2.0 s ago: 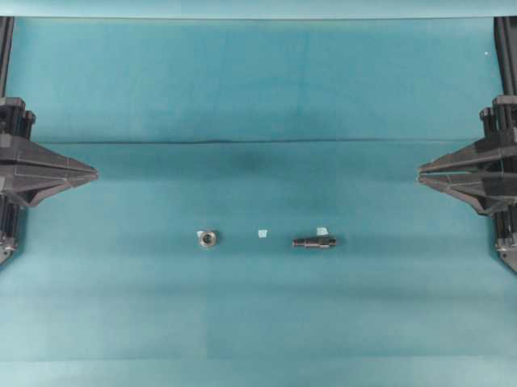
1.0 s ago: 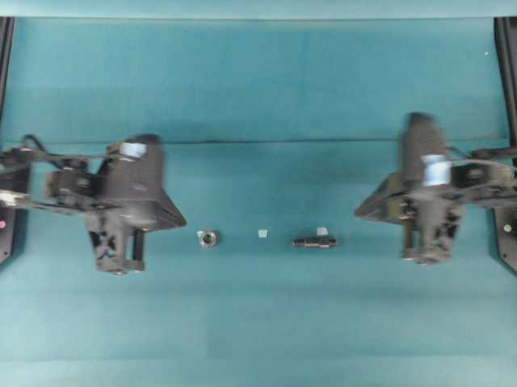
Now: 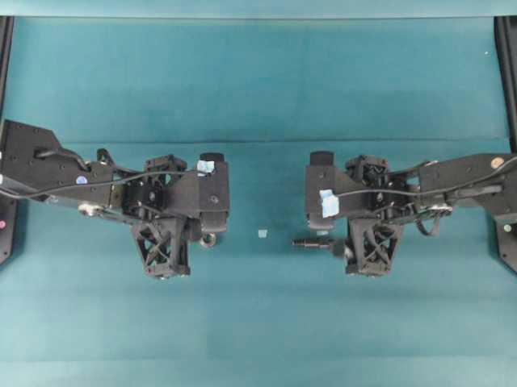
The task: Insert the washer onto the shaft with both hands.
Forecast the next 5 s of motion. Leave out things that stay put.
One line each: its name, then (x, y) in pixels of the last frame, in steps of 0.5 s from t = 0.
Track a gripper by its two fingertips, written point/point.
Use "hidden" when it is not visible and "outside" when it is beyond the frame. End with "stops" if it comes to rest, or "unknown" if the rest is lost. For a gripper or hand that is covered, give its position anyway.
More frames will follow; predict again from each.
robot's left gripper: (209, 226)/(209, 237) (206, 213)/(206, 258) (215, 219)/(214, 261) (216, 220)/(216, 262) (215, 220)/(215, 262) (212, 220)/(212, 262) (214, 220)/(214, 262) (214, 220)/(214, 262) (214, 223)/(214, 260) (213, 225)/(213, 259) (213, 233)/(213, 251)
robot's right gripper: (329, 241)/(329, 217) (325, 257)/(324, 210) (321, 264)/(320, 218) (319, 265)/(317, 219) (319, 265)/(317, 220) (320, 267)/(318, 221) (320, 267)/(318, 222) (321, 266)/(319, 223) (321, 257)/(320, 231) (322, 254)/(321, 234) (324, 245)/(324, 239)

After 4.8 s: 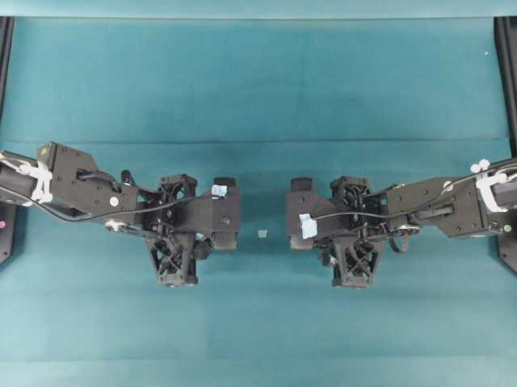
silver metal washer: (208, 239) hidden hidden hidden (209, 235) (211, 225) (215, 224) (228, 228) (244, 233) (257, 236) (264, 238)
dark metal shaft: hidden hidden hidden hidden (307, 237) (308, 232) (309, 234) (302, 237) (292, 239) (283, 239) (283, 242)
robot's left gripper: (213, 232)/(213, 251) (214, 233)/(213, 251) (214, 233)/(213, 251) (218, 232)/(218, 251) (213, 223)/(212, 243) (209, 212)/(208, 233) (211, 209)/(210, 230) (223, 211)/(222, 232) (244, 222)/(244, 243) (255, 223)/(254, 244) (260, 225)/(259, 246)
robot's right gripper: (322, 249)/(322, 237) (325, 244)/(325, 239) (326, 244)/(325, 239) (323, 244)/(323, 239) (313, 238)/(313, 233) (317, 234)/(317, 229) (317, 238)/(317, 232) (310, 241)/(310, 235) (304, 244)/(303, 239) (294, 244)/(294, 238) (292, 246)/(292, 240)

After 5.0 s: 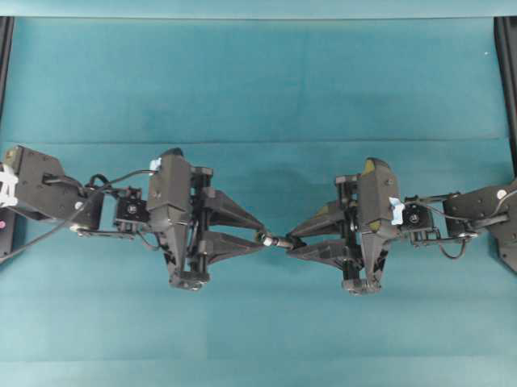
silver metal washer: (264, 239) (270, 240) (277, 242) (280, 243) (282, 246) (283, 248) (278, 248) stops
dark metal shaft: (284, 242) (283, 242) (282, 242) (280, 243) (281, 245) (282, 248) (278, 249) stops
robot's left gripper: (261, 225)/(261, 246) (269, 227)/(269, 248) (274, 228)/(274, 249) (277, 232)/(277, 252) (280, 234)/(280, 254) (279, 236)/(279, 257) (276, 225)/(277, 266) (286, 215)/(288, 256) (251, 200)/(251, 243) (205, 203)/(203, 246) (181, 200)/(178, 244)
robot's right gripper: (292, 246)/(292, 240) (292, 246)/(291, 241) (292, 246)/(291, 241) (288, 246)/(288, 240) (288, 249)/(288, 243) stops

